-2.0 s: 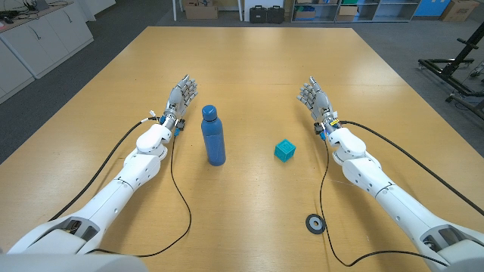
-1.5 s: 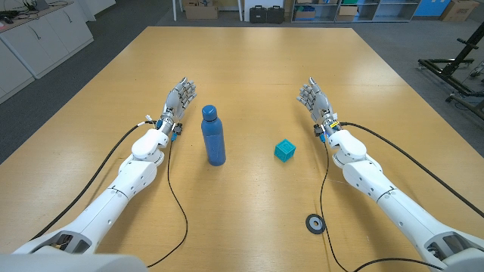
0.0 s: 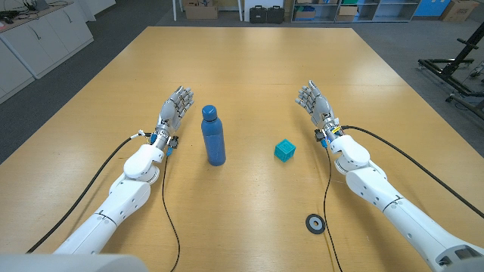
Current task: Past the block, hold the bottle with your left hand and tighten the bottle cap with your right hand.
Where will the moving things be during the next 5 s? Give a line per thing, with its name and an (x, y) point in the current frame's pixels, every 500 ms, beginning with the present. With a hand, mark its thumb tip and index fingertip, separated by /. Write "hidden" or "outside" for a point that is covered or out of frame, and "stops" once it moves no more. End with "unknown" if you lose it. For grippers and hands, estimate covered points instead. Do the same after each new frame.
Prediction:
left robot hand: (181, 86)/(189, 89) (178, 91)/(186, 93) (175, 96)/(184, 96) (173, 100)/(182, 98) (171, 103)/(180, 100) (172, 107)/(180, 103) (175, 111)/(181, 107) (181, 117)/(182, 108) (185, 124)/(182, 108) (184, 128)/(182, 110) (185, 134)/(183, 114)
right robot hand: (310, 81)/(302, 87) (309, 82)/(301, 88) (307, 82)/(300, 88) (306, 83)/(298, 90) (304, 82)/(297, 90) (304, 83)/(297, 90) (303, 82)/(296, 90) (303, 83)/(296, 90) (301, 83)/(294, 90) (299, 81)/(293, 88) (299, 79)/(293, 86)

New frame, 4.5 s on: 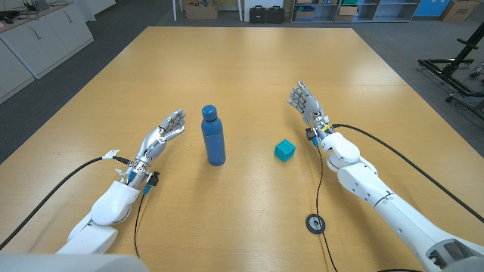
left robot hand: (184, 128)/(182, 110) (185, 134)/(183, 114) (190, 141)/(188, 122) (191, 147)/(190, 126) (198, 152)/(197, 131) (202, 152)/(202, 132) (206, 151)/(205, 132) (211, 150)/(208, 132) (216, 150)/(211, 131) (220, 149)/(214, 131) (223, 149)/(217, 131)
right robot hand: (299, 81)/(293, 88) (299, 79)/(293, 86) (297, 78)/(292, 85) (294, 76)/(289, 85) (291, 76)/(287, 85) (292, 76)/(287, 85) (294, 76)/(289, 85) stops

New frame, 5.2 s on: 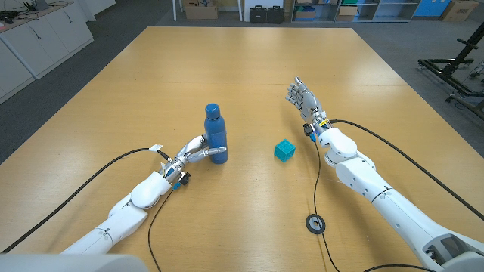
blue bottle: (216, 135) (216, 133) (214, 135) (206, 130) (199, 123) (195, 116) (192, 109) (189, 104) (189, 103) (194, 103) (197, 105)
left robot hand: (225, 149)/(218, 131) (225, 148)/(217, 129) (224, 150)/(215, 131) (217, 145)/(206, 127) (212, 139)/(199, 121) (210, 132)/(195, 114) (207, 126)/(192, 107) (203, 121)/(189, 101) (202, 121)/(189, 99) (204, 122)/(192, 98) (207, 124)/(195, 100)
right robot hand: (296, 76)/(291, 85) (296, 76)/(291, 85) (297, 76)/(291, 84) (296, 76)/(290, 83) (297, 77)/(291, 83) (300, 78)/(292, 82) (300, 76)/(290, 78) (296, 74)/(286, 74) (292, 73)/(284, 72) (286, 74)/(281, 69) (279, 77)/(278, 67)

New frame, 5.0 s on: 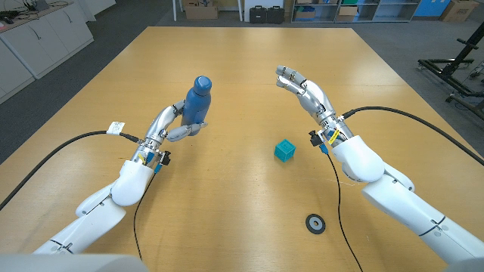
blue bottle: (197, 105) (197, 105) (199, 105) (200, 106) (201, 107) (201, 109) (201, 111) (204, 113) (207, 115) (210, 114) (213, 114)
left robot hand: (206, 124)/(195, 100) (208, 124)/(196, 99) (209, 124)/(197, 99) (210, 125)/(199, 100) (210, 126)/(200, 100) (209, 127)/(200, 101) (209, 128)/(200, 102) (211, 129)/(202, 104) (214, 131)/(205, 106) (216, 131)/(208, 105) (219, 130)/(211, 105)
right robot hand: (279, 77)/(278, 67) (274, 82)/(275, 68) (270, 83)/(274, 67) (267, 86)/(272, 66) (264, 89)/(271, 66) (261, 91)/(268, 66) (258, 93)/(266, 66) (254, 97)/(261, 68) (249, 101)/(255, 71) (246, 103)/(248, 75) (244, 105)/(244, 76)

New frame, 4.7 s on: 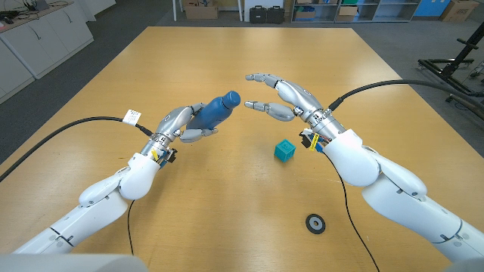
blue bottle: (211, 114) (214, 114) (216, 113) (218, 113) stops
right robot hand: (245, 104)/(246, 77) (244, 105)/(244, 76) (242, 106)/(243, 76) (241, 109)/(242, 81) (240, 111)/(240, 85) (241, 111)/(240, 87) (241, 112)/(240, 90) stops

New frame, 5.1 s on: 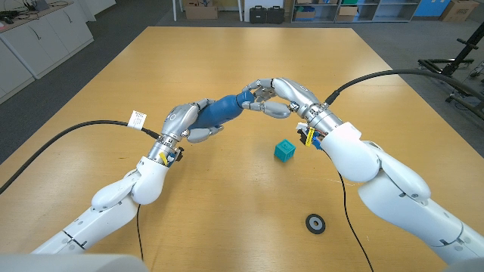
right robot hand: (243, 104)/(243, 91) (243, 102)/(245, 89) (245, 100)/(250, 88) (249, 103)/(254, 93) (251, 102)/(256, 94) (254, 94)/(261, 101) (261, 84)/(264, 100) (267, 81)/(268, 90) (267, 86)/(270, 79) (261, 91)/(268, 69) (255, 91)/(258, 64)

